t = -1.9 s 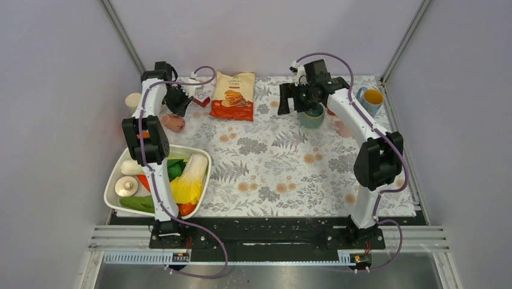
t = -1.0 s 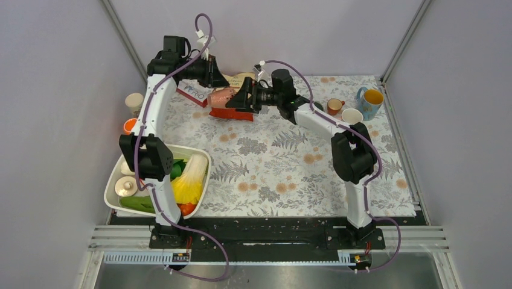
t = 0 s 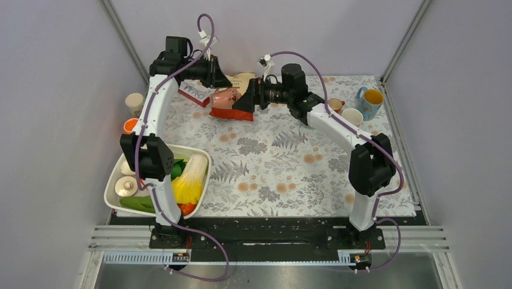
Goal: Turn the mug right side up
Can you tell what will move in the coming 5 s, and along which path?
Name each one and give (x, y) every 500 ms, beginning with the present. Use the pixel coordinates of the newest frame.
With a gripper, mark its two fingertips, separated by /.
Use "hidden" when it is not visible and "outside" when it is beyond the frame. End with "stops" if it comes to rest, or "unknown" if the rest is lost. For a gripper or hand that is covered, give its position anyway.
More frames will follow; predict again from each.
small salmon pink mug: (226, 98) (229, 99) (265, 97) (371, 95) (383, 135) (379, 132) stops
tall cream patterned mug: (136, 104) (136, 104) (136, 104) (136, 104) (136, 104) (136, 104) (136, 104) (136, 104) (136, 104) (139, 105) (158, 111)
robot's left gripper: (231, 84)/(232, 84) (237, 85)/(238, 85) (224, 79)/(238, 84) (195, 84)/(213, 96) (176, 96)/(193, 109) (158, 102)/(176, 116) (157, 109)/(168, 125) (153, 92)/(160, 110) (154, 99)/(156, 110) (152, 100)/(153, 102) (163, 98)/(164, 99)
robot's right gripper: (233, 106)/(243, 101) (232, 100)/(234, 100) (265, 98)/(266, 98) (361, 86)/(362, 86) (377, 131)/(378, 131) (371, 129)/(372, 130) (365, 122)/(379, 130) (368, 107)/(389, 117) (368, 108)/(389, 118) (367, 108)/(389, 118) (367, 102)/(389, 111)

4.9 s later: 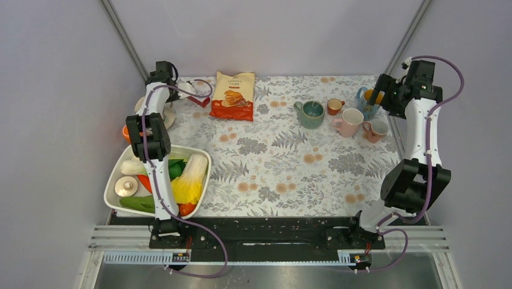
tall cream patterned mug: (155, 111) (178, 110) (204, 108) (224, 106) (235, 102) (286, 84) (319, 82) stops
robot's left gripper: (161, 99)/(161, 101) (177, 96)/(178, 97) (202, 90)/(203, 90) (228, 92)/(229, 92) (230, 91)/(238, 91) (207, 82)/(223, 84) (197, 95)/(215, 99) (194, 96)/(212, 101) (192, 99)/(210, 105) (158, 108)/(166, 120) (148, 120)/(152, 133)
robot's right gripper: (367, 103)/(389, 113) (341, 95)/(362, 100) (240, 103)/(254, 99) (228, 105)/(238, 99) (238, 106)/(239, 106) (288, 83)/(288, 82) (314, 80)/(315, 80) (314, 86)/(319, 85) (311, 80)/(325, 76) (309, 70)/(329, 64) (304, 73)/(325, 63)

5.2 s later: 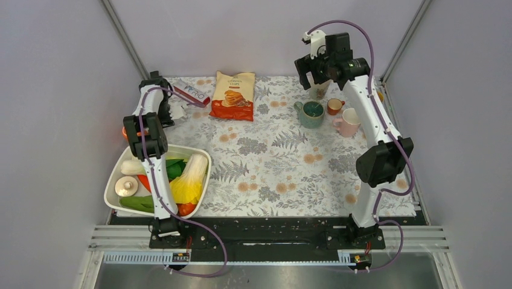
orange mug: (135, 129) (148, 124) (177, 117) (212, 112) (234, 105) (251, 104) (293, 121) (330, 146) stops
robot's left gripper: (148, 125)/(151, 134) (153, 125)/(153, 126) (177, 101)/(178, 103) (216, 99)/(218, 99) (233, 88)/(234, 89) (238, 80)/(244, 85) (213, 86)/(228, 93) (200, 100)/(217, 109) (198, 103)/(215, 113) (197, 109)/(216, 115) (177, 139)/(197, 137)
robot's right gripper: (301, 82)/(321, 71) (303, 80)/(324, 69) (280, 92)/(300, 86) (243, 108)/(257, 103) (239, 108)/(248, 105) (244, 105)/(244, 104) (295, 130)/(295, 130) (321, 150)/(321, 150) (314, 154)/(329, 147) (331, 130)/(354, 126) (362, 154)/(383, 164)

